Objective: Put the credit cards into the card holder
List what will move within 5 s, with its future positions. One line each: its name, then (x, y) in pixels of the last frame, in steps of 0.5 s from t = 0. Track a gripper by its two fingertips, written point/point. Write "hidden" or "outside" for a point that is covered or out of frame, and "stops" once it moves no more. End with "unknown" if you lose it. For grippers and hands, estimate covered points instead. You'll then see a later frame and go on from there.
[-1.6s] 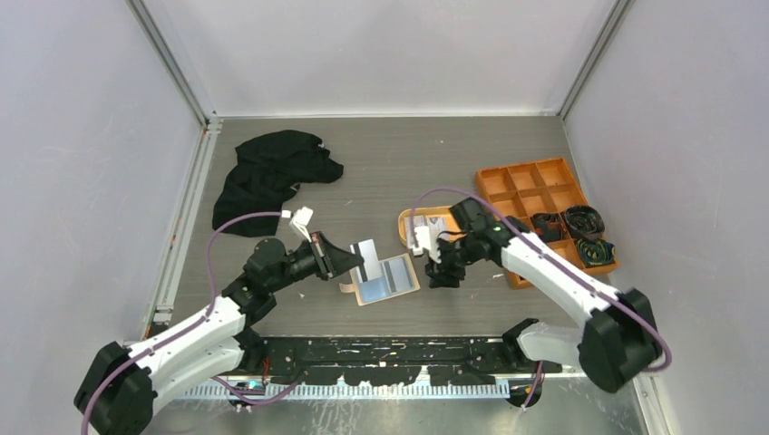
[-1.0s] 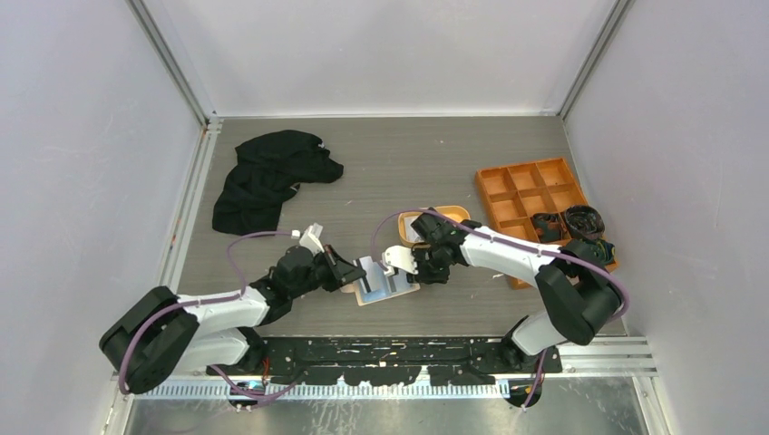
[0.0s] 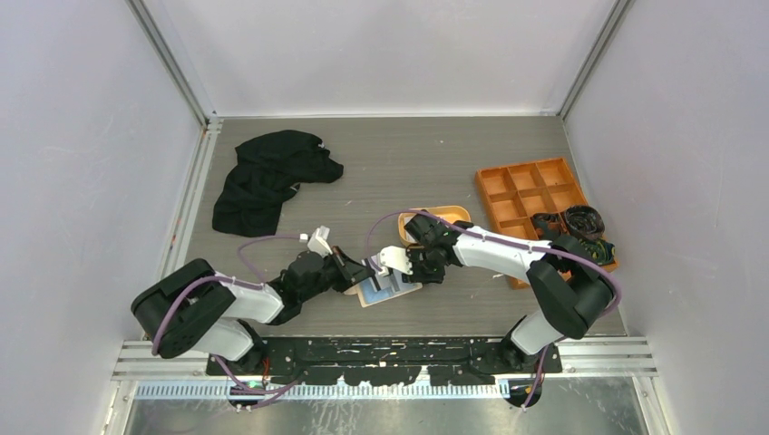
white card with black stripe: (379, 275) (382, 277) (385, 278) (387, 281) (391, 282) (393, 282) (396, 282) (399, 281) (400, 281) hidden hidden
robot's left gripper: (373, 271)/(373, 270) (372, 271)/(372, 270) (375, 272)/(376, 272) (377, 275)/(378, 275) (382, 278)/(382, 277) (382, 279)/(382, 278) (386, 278)/(386, 278) (390, 278)/(391, 276) (392, 278)/(394, 275) stops
robot's right gripper: (424, 282)/(422, 274) (423, 282)/(422, 275) (423, 282)/(422, 275) (423, 282)/(422, 275) (423, 282)/(422, 275) (423, 282)/(422, 275) (423, 282)/(422, 275) (423, 283)/(422, 275) (422, 283)/(420, 266) (401, 294)/(400, 293) (383, 289)/(383, 288)

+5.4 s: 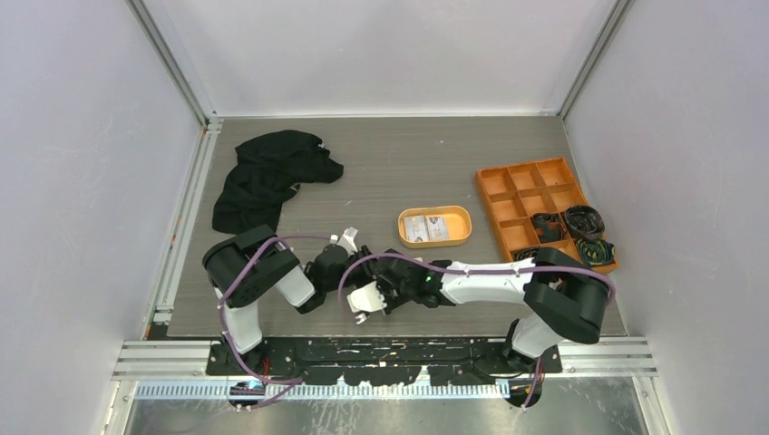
robot's left gripper: (396, 278)/(399, 275) (397, 276)/(401, 273) (384, 261)/(387, 260) (385, 282)/(386, 282) (396, 277)/(396, 277) (396, 272)/(397, 272) (398, 272)/(403, 271) (377, 255)/(396, 258) (357, 245)/(379, 245) (374, 225)/(388, 226) (386, 231)/(395, 233)
robot's right gripper: (388, 286)/(388, 285) (407, 283)/(407, 280) (416, 275)/(416, 271) (428, 275)/(428, 273) (428, 276)/(428, 274) (427, 277)/(427, 274) (427, 275)/(427, 271) (433, 247)/(441, 224) (431, 214)/(449, 197) (419, 213)/(435, 213) (417, 222)/(428, 224)

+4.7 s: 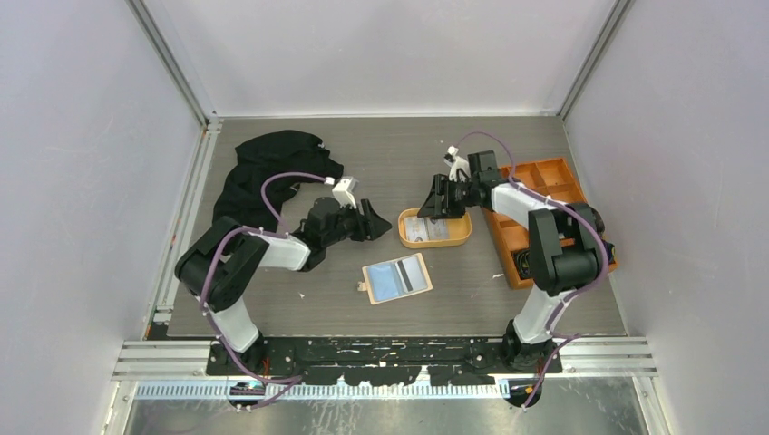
robot's left gripper: (378, 224)/(391, 225) (390, 231)/(399, 233) (391, 232)/(399, 234) (392, 230)/(397, 231) (393, 229)/(396, 230) (395, 229)/(398, 230) (394, 229)/(400, 231) (392, 231)/(399, 233) (391, 231)/(398, 233) (390, 232)/(396, 234) (376, 233)/(386, 237)
robot's right gripper: (418, 215)/(430, 217) (415, 223)/(425, 224) (407, 221)/(415, 225) (405, 219)/(410, 222) (403, 220)/(409, 222) (402, 233)/(410, 235) (405, 231)/(410, 233) (414, 231)/(419, 233) (419, 228)/(422, 230) (425, 228)/(425, 228) (440, 221)/(440, 221)

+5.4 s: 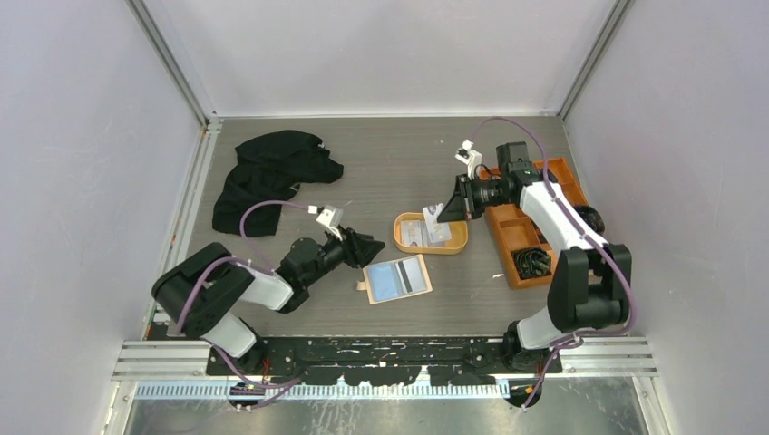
silver printed credit card: (436, 222) hidden hidden hidden (416, 256) (411, 259) (407, 262) (405, 264) (404, 269) (402, 274) (401, 277)
orange oval tray: (431, 234) (431, 234) (431, 230) (432, 217) (432, 205) stops
robot's left gripper: (374, 238)/(384, 243) (363, 255)/(374, 259) (354, 269)/(365, 272) (362, 275)/(373, 277) (366, 278)/(376, 279) (374, 278)/(380, 279) (373, 283)/(378, 284) stops
robot's right gripper: (438, 219)/(438, 219) (431, 266)/(431, 265) (436, 248)/(436, 248) (438, 221)/(438, 221) (423, 238)/(423, 238) (412, 250)/(412, 250) (409, 259)/(409, 259) (406, 259)/(407, 259) (405, 263)/(405, 263) (405, 269)/(405, 270) (402, 274)/(402, 274)

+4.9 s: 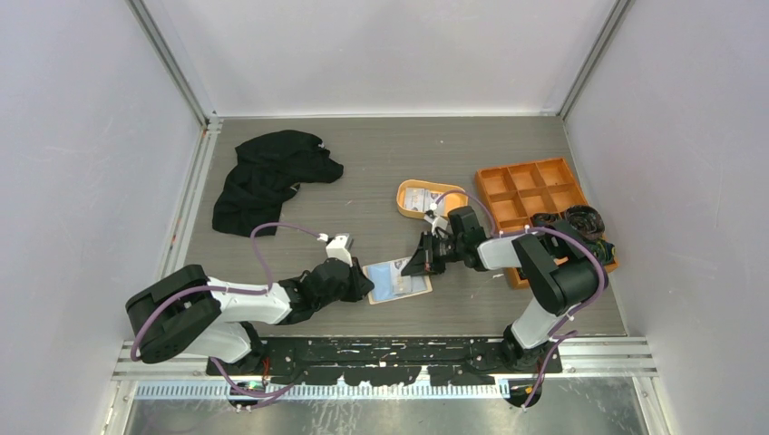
robot's left gripper: (370, 284)/(373, 284) (371, 283)/(374, 284) (372, 283)/(375, 283) (377, 282)/(383, 283) (409, 284)/(413, 285) (416, 284)/(420, 285) (413, 284)/(417, 284) (408, 283)/(412, 284) (407, 281)/(412, 282) (396, 282)/(402, 283) (385, 283)/(396, 287)

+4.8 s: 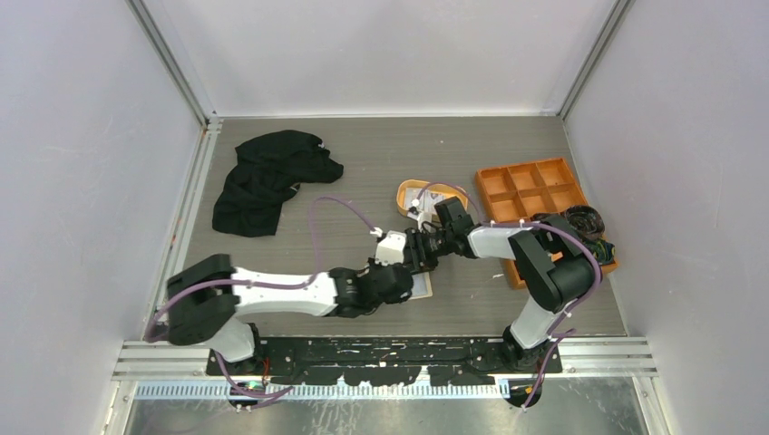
robot's left gripper: (394, 281)/(401, 282) (369, 285)/(380, 289) (370, 280)/(381, 283) (371, 281)/(382, 283) (373, 280)/(384, 281) (372, 280)/(383, 281) (377, 281)/(387, 281) (384, 284)/(394, 284) (389, 284)/(400, 284) (391, 280)/(402, 280) (381, 274)/(391, 273)
robot's right gripper: (393, 273)/(400, 274) (401, 266)/(401, 266) (399, 273)/(399, 273) (394, 274)/(394, 274) (394, 274)/(394, 274) (395, 274)/(395, 274) (396, 274)/(396, 274) (397, 272)/(398, 272) (398, 265)/(399, 265) (403, 262)/(405, 261) (412, 260)/(412, 260)

